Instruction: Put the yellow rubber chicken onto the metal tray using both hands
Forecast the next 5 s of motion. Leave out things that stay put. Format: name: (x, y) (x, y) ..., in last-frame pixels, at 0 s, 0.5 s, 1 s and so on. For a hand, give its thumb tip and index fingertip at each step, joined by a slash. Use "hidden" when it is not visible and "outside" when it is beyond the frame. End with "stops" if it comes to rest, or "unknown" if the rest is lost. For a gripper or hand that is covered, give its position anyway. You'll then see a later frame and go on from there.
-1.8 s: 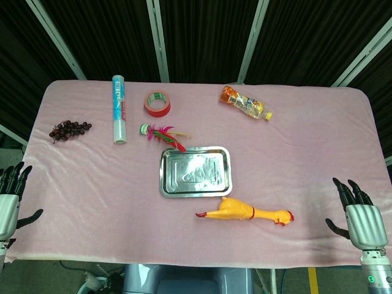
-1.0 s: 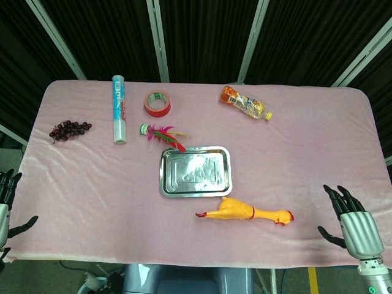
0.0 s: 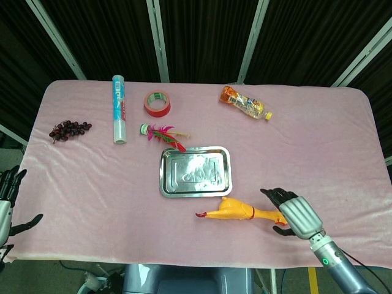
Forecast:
yellow rubber chicken: (242, 212) (242, 212) (242, 212) (240, 211) (237, 210) (233, 209) (225, 209) (211, 205) (208, 196) (205, 194) (205, 194)
left robot hand: (42, 215)/(26, 170) (45, 212)/(31, 166) (45, 212)/(31, 166) (45, 212)/(31, 166) (47, 213)/(34, 167) (59, 210)/(51, 166) (82, 204)/(84, 164) (128, 201)/(138, 165) (157, 206)/(168, 169) (179, 202)/(187, 169) (192, 202)/(199, 171)
right robot hand: (273, 227)/(260, 190) (269, 224)/(255, 190) (266, 221)/(257, 199) (261, 217)/(258, 205) (256, 214)/(256, 206) (254, 215)/(254, 207) (247, 216)/(247, 207) (233, 211)/(233, 202) (229, 202)/(231, 194) (226, 202)/(227, 193) (225, 203)/(227, 193)

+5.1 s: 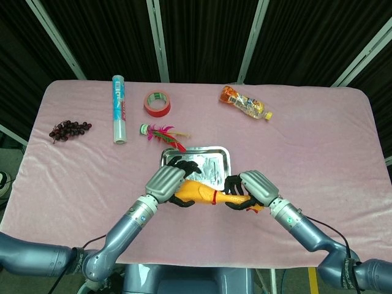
yellow rubber chicken: (205, 194) (205, 194) (208, 192) (209, 191) (210, 190) (211, 190) (213, 191) (215, 190) (220, 188) (216, 183) (200, 178)
left robot hand: (194, 202)/(201, 172) (199, 198)/(202, 180) (200, 196)/(203, 179) (204, 202)/(205, 161) (204, 196)/(206, 169) (206, 193)/(205, 174) (207, 194)/(206, 177) (206, 198)/(206, 166) (196, 198)/(198, 154) (161, 196)/(160, 149) (130, 198)/(125, 149)
right robot hand: (225, 203)/(227, 194) (227, 203)/(228, 194) (228, 201)/(230, 192) (230, 200)/(232, 191) (231, 199)/(232, 190) (232, 198)/(233, 190) (233, 198)/(235, 189) (236, 197)/(237, 189) (241, 197)/(243, 188) (236, 191)/(238, 183) (220, 185)/(221, 177)

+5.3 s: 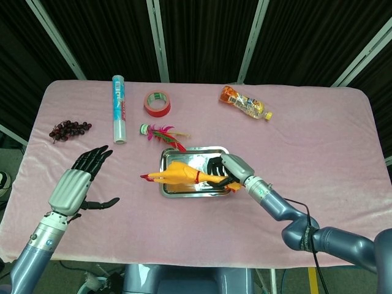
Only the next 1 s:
right robot hand: (208, 182)/(209, 175) (206, 181)/(208, 173) (210, 182)/(209, 163)

